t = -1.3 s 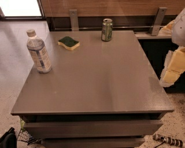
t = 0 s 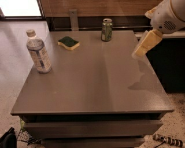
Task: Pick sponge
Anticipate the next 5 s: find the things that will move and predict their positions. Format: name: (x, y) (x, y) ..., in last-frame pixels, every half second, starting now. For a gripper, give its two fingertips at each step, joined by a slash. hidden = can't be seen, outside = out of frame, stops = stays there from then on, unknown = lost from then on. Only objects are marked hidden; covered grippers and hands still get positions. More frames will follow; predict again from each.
robot gripper: (135, 56)/(145, 14) (117, 50)/(134, 16) (100, 44)/(122, 17) (98, 42)/(119, 16) (92, 35)/(113, 11) (84, 33)/(104, 12) (74, 38)/(94, 20) (69, 40)/(89, 24) (64, 44)/(84, 28) (61, 48)/(82, 32) (59, 50)/(76, 37)

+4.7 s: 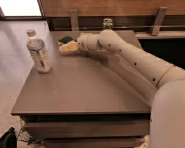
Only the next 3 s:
green and yellow sponge: (69, 43) (67, 42) (63, 42) (63, 42) (66, 40) (71, 37) (75, 35)
robot gripper: (60, 49)/(81, 34) (59, 50)/(74, 38) (60, 48)/(68, 41) (60, 47)/(68, 41) (63, 46)/(71, 39) (67, 43)/(76, 36) (72, 41)/(81, 33)

